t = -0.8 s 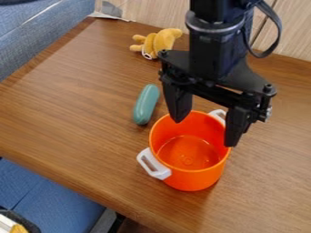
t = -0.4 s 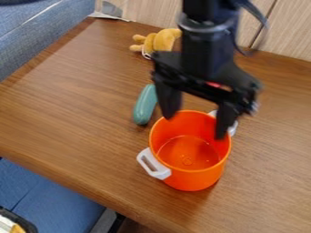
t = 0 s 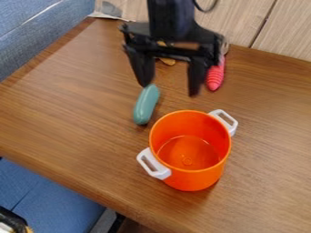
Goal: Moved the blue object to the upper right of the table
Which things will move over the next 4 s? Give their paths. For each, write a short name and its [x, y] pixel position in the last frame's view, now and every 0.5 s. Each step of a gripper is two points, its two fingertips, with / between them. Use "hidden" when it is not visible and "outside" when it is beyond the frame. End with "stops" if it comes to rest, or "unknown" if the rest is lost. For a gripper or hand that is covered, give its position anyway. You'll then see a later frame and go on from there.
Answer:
teal toy cucumber: [146, 104] [146, 104] [155, 98] [175, 83] [196, 67] [219, 58] [254, 74] [271, 87] [273, 89]
black robot gripper: [145, 86]/[193, 95] [128, 96]/[172, 104] [128, 97]/[167, 103] [153, 86]/[188, 91] [178, 75]/[208, 79] [205, 69]/[232, 72] [239, 83]/[265, 86] [256, 98]/[281, 100] [249, 101]/[286, 106]

